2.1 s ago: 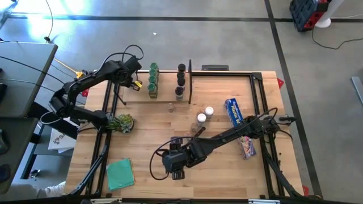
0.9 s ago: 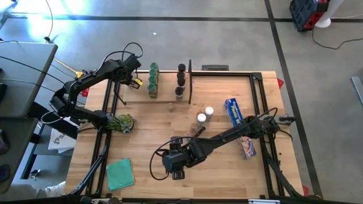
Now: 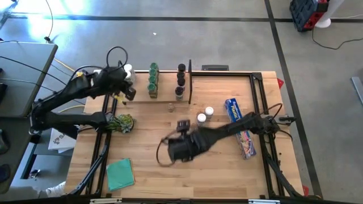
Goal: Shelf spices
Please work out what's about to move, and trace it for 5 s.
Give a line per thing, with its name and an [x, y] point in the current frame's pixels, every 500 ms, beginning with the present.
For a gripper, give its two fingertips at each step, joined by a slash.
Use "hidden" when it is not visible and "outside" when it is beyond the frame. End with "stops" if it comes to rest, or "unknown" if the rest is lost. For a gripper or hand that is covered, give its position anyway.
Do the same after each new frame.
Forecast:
white-lidded spice jar: [201, 120] hidden hidden hidden hidden [175, 117] [171, 115] hidden hidden [165, 118] [164, 131]
robot's left gripper: [132, 83]/[132, 83] [151, 104]/[151, 104] [147, 109]/[147, 109] [147, 109]/[147, 109] [148, 110]/[148, 110] [155, 109]/[156, 115] [166, 109]/[168, 122] [169, 106]/[172, 119] [171, 109]/[173, 117] [171, 113]/[171, 121] [171, 133]/[168, 142]
robot's right gripper: [178, 144]/[177, 132] [195, 128]/[193, 117] [204, 123]/[204, 113] [203, 125]/[203, 118] [191, 122]/[193, 115] [178, 116]/[184, 111] [173, 118]/[179, 114] [168, 116]/[174, 113] [167, 118]/[173, 114] [170, 117]/[174, 107] [165, 137]/[166, 122]

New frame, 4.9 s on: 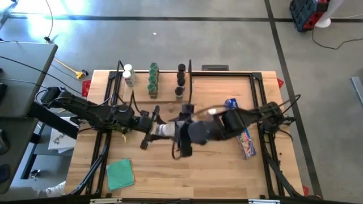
white-lidded spice jar: [165, 130] [159, 135] [158, 133] [163, 125] [159, 136] [159, 139] [161, 140] stops
robot's left gripper: [172, 130]/[169, 139] [168, 135]/[165, 145] [168, 133]/[165, 143] [165, 118]/[164, 134] [151, 128]/[146, 144] [147, 129]/[142, 146] [147, 129]/[142, 145] [148, 129]/[143, 146] [152, 128]/[152, 143] [154, 130]/[158, 141] [154, 128]/[158, 139]
robot's right gripper: [167, 133]/[168, 120] [159, 139]/[160, 124] [154, 136]/[155, 125] [163, 130]/[164, 121] [158, 139]/[159, 132] [156, 143]/[157, 136] [156, 143]/[158, 134] [156, 143]/[158, 134] [168, 135]/[170, 124] [177, 135]/[181, 124] [178, 133]/[183, 123]

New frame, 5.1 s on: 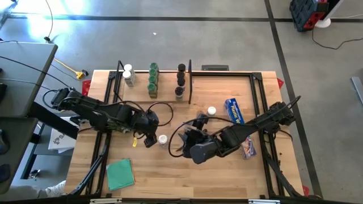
robot's left gripper: [150, 126]/[156, 137] [152, 127]/[158, 137] [152, 128]/[158, 138] [158, 133]/[163, 143] [162, 136]/[168, 146] [163, 134]/[169, 143] [163, 137]/[167, 143] [140, 125]/[143, 132] [133, 101]/[135, 108] [133, 91]/[136, 97] [135, 87]/[139, 92]

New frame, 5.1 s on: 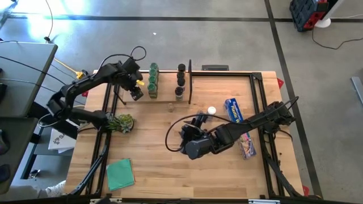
robot's left gripper: [135, 88]/[139, 93] [134, 87]/[139, 93] [133, 83]/[139, 91] [140, 88]/[144, 95] [143, 96]/[143, 97] [139, 92]/[139, 92] [134, 89]/[134, 89] [129, 89]/[129, 89] [127, 89]/[127, 89] [135, 86]/[135, 86] [133, 85]/[133, 85]

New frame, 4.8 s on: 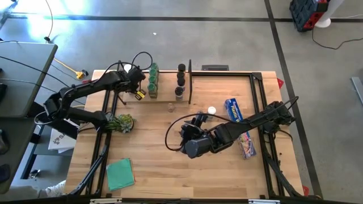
robot's left gripper: [134, 85]/[134, 85] [131, 84]/[131, 84] [132, 84]/[132, 84] [124, 88]/[124, 88] [124, 87]/[124, 87] [124, 87]/[124, 87] [131, 92]/[131, 92] [152, 111]/[152, 111] [148, 115]/[148, 115] stops
robot's right gripper: [180, 131]/[184, 122] [180, 131]/[184, 122] [180, 131]/[184, 122] [180, 131]/[184, 122] [180, 131]/[184, 122] [180, 132]/[184, 122] [194, 131]/[198, 122] [206, 122]/[208, 113] [207, 112]/[210, 103] [210, 116]/[211, 105] [210, 117]/[212, 107]

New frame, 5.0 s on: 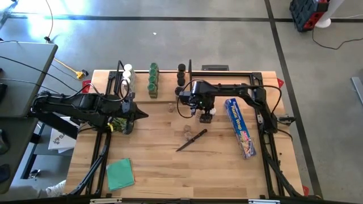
white-lidded spice jar: [211, 113] [211, 113] [211, 112] [211, 111] [208, 112] [202, 112] [195, 112] [188, 114] [181, 116] [174, 119] [169, 114]
robot's left gripper: [148, 116]/[148, 116] [146, 117]/[146, 117] [147, 117]/[147, 117] [149, 116]/[149, 116] [150, 117]/[150, 119] [151, 119]/[150, 124] [152, 118]/[151, 124] [154, 117]/[153, 126] [167, 113]/[168, 126] [175, 115]/[175, 126] [173, 111]/[173, 120]
robot's right gripper: [210, 117]/[212, 107] [208, 114]/[210, 104] [210, 115]/[213, 105] [210, 114]/[213, 104] [210, 116]/[212, 106] [211, 117]/[212, 109] [209, 114]/[210, 107] [185, 115]/[185, 108] [178, 121]/[178, 113] [177, 125]/[177, 117] [179, 124]/[180, 112]

